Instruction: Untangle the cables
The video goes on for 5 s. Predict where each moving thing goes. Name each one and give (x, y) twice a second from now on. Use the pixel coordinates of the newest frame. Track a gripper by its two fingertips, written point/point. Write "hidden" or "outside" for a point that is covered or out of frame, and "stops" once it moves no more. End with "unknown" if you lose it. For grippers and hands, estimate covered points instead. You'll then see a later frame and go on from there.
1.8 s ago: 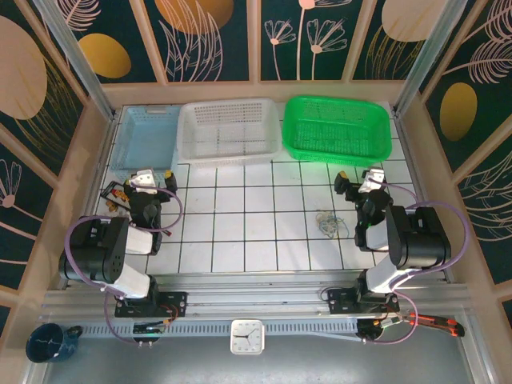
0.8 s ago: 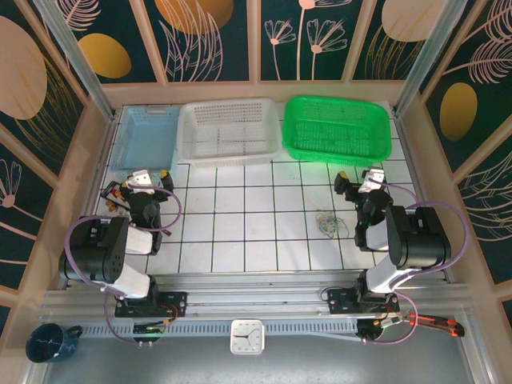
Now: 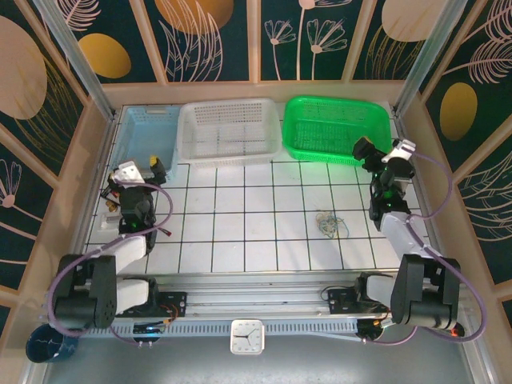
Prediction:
tangled cable bundle: (329, 225) (329, 225) (328, 225) (304, 223) (267, 217) (260, 214) (260, 214) (261, 214) (280, 201) stops
thin orange cable: (326, 224) (326, 224) (326, 224) (302, 223) (264, 218) (258, 214) (258, 214) hidden (277, 202) stops
thin blue cable: (333, 226) (333, 226) (332, 226) (308, 224) (270, 216) (262, 212) (262, 212) hidden (282, 200) stops
thin yellow cable: (327, 226) (327, 226) (327, 227) (303, 225) (265, 219) (258, 216) (258, 216) hidden (279, 203) stops
robot's left gripper: (120, 168)/(150, 158) (147, 160)/(174, 152) (193, 170)/(218, 166) (196, 172)/(221, 168) (193, 174)/(218, 169) (194, 178)/(218, 173) (196, 183)/(219, 177) (190, 186)/(213, 178) (188, 191)/(211, 183) (197, 190)/(220, 182) (232, 192)/(251, 190)
robot's right gripper: (365, 139)/(389, 151) (336, 163)/(352, 173) (323, 200)/(343, 214) (295, 210)/(314, 223) (243, 186)/(260, 196) (261, 182)/(281, 188) (255, 199)/(271, 201) (244, 217)/(259, 218) (275, 191)/(291, 194) (283, 187)/(297, 192) (281, 193)/(293, 197)

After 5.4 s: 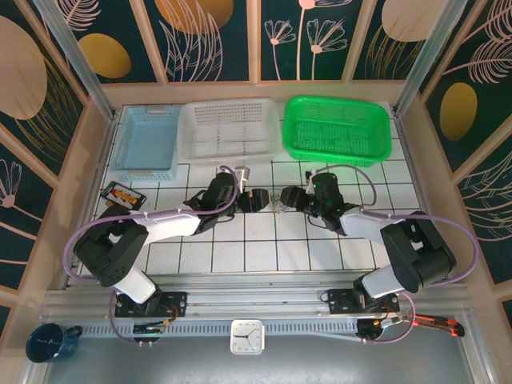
tangled cable bundle: (281, 202) (280, 202) (279, 202) (278, 202) (277, 203) (276, 203) (274, 201) (274, 199) stops
thin orange cable: (277, 203) (276, 203) (275, 203) (274, 203) (274, 203) (273, 201) (271, 197) (270, 190) (259, 167) (230, 142) (174, 130)
thin blue cable: (283, 202) (282, 202) (281, 202) (281, 202) (280, 202) (278, 201) (277, 200) (276, 197) stops
thin yellow cable: (280, 205) (279, 205) (278, 205) (277, 205) (277, 205) (276, 205) (274, 204) (274, 201) stops
robot's left gripper: (251, 195)/(267, 195) (260, 199)/(270, 200) (263, 203)/(271, 203) (267, 202)/(269, 202) (268, 200)/(268, 200) (270, 189)/(270, 189) (270, 187)/(270, 187) (271, 178)/(271, 178) (266, 154)/(266, 154) (226, 120)/(226, 120) (159, 109)/(159, 109)
robot's right gripper: (282, 195)/(293, 199) (282, 196)/(294, 200) (282, 196)/(294, 200) (282, 196)/(294, 200) (283, 193)/(295, 197) (280, 192)/(293, 192) (268, 199)/(282, 196) (268, 193)/(279, 192) (271, 199)/(281, 199) (269, 200)/(283, 200) (270, 193)/(289, 191)

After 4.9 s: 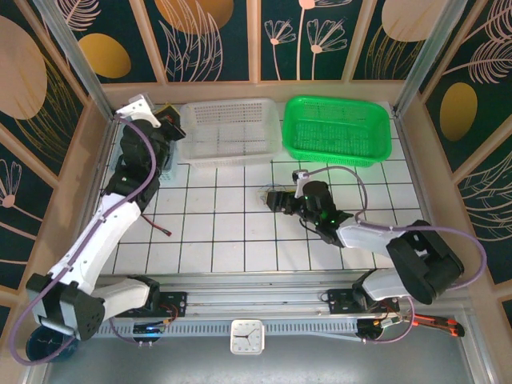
thin orange cable: (174, 130) hidden hidden hidden (142, 162) stops
thin blue cable: (273, 197) (273, 197) (273, 197) (273, 197) (273, 197) (273, 197) (273, 197) (274, 192) (276, 188) (278, 183) (278, 189)
robot's left gripper: (169, 107)/(169, 107) (138, 123)/(138, 123) (132, 139)/(147, 128) (139, 127)/(159, 113) (198, 166)/(213, 157) (203, 179)/(217, 170) (203, 179)/(217, 170) (203, 180)/(216, 170) (205, 182)/(219, 173) (217, 183)/(233, 180) (235, 190)/(254, 197)
robot's right gripper: (269, 194)/(286, 193) (284, 181)/(308, 184) (288, 186)/(312, 189) (286, 189)/(310, 192) (279, 182)/(301, 178) (278, 186)/(298, 180) (273, 185)/(292, 178) (274, 183)/(279, 181) (277, 173)/(277, 173) (278, 163)/(278, 163) (277, 170)/(278, 170)

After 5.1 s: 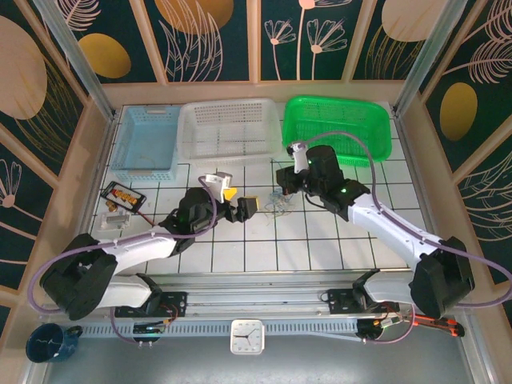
tangled cable bundle: (276, 205) (270, 217) (267, 217) (264, 217) (262, 216) stops
thin blue cable: (278, 190) (272, 197) (268, 193) (265, 189) (266, 180) (271, 166) (281, 153) (298, 135) (320, 124) (321, 124) (324, 130)
thin yellow cable: (273, 210) (269, 220) (267, 220) (266, 219) (265, 218) stops
robot's left gripper: (237, 190)/(257, 198) (249, 188)/(269, 199) (259, 188)/(276, 198) (254, 198)/(270, 207) (254, 205)/(263, 210) (253, 210)/(261, 215) (253, 211)/(261, 215) (253, 215)/(259, 218) (251, 212)/(261, 217) (241, 198)/(261, 207) (235, 194)/(256, 201)
robot's right gripper: (276, 174)/(277, 173) (265, 183)/(265, 183) (262, 184)/(262, 184) (260, 174)/(260, 174) (258, 163)/(258, 162) (275, 120)/(275, 120) (289, 113)/(289, 113) (327, 57)/(327, 56) (337, 53)/(337, 53) (334, 55)/(334, 55) (327, 66)/(328, 67)

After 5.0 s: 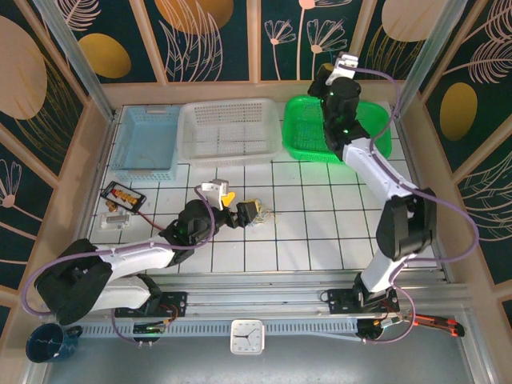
thin blue cable: (324, 130) (331, 138) (334, 145) stops
thin yellow cable: (263, 216) (263, 216) (263, 216) (263, 216) (263, 216) (263, 216) (263, 216) (263, 216) (264, 213) (265, 205) (264, 198)
robot's left gripper: (235, 194)/(256, 201) (235, 193)/(256, 199) (235, 194)/(256, 199) (224, 197)/(245, 198) (227, 200)/(248, 200) (237, 202)/(260, 203) (240, 198)/(262, 199) (240, 197)/(262, 198) (239, 196)/(261, 197) (236, 195)/(258, 195) (234, 194)/(257, 203)
robot's right gripper: (327, 66)/(328, 66) (337, 90)/(356, 96) (323, 107)/(340, 114) (284, 169)/(299, 171) (281, 201)/(293, 203) (283, 215)/(288, 215) (277, 226)/(284, 224) (272, 222)/(278, 220) (272, 213)/(273, 213) (271, 188)/(271, 188) (271, 186)/(271, 186)

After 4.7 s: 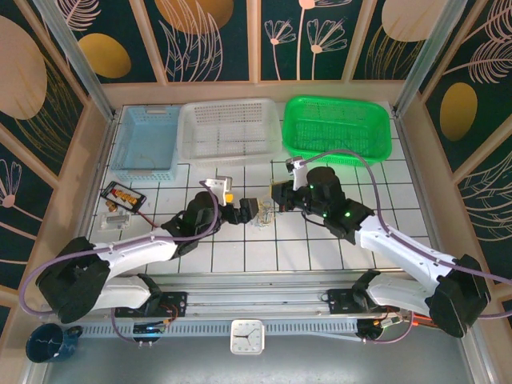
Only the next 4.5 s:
thin yellow cable: (265, 201) (264, 197) (258, 182) (256, 170) (255, 163) (254, 162) (252, 164) (250, 168) (248, 170) (229, 152)
robot's left gripper: (233, 196)/(256, 199) (237, 191)/(260, 203) (245, 184)/(267, 197) (235, 191)/(258, 201) (223, 186)/(243, 192) (220, 173)/(226, 168) (228, 166)/(232, 160) (232, 162)/(235, 156) (234, 159)/(234, 159) (208, 134)/(208, 134)
robot's right gripper: (270, 187)/(270, 187) (269, 184)/(269, 184) (269, 179)/(269, 179) (269, 163)/(269, 163) (271, 158)/(271, 158) (272, 159)/(272, 159) (269, 160)/(269, 160) (265, 166)/(265, 166) (265, 169)/(265, 169) (265, 192)/(270, 191)

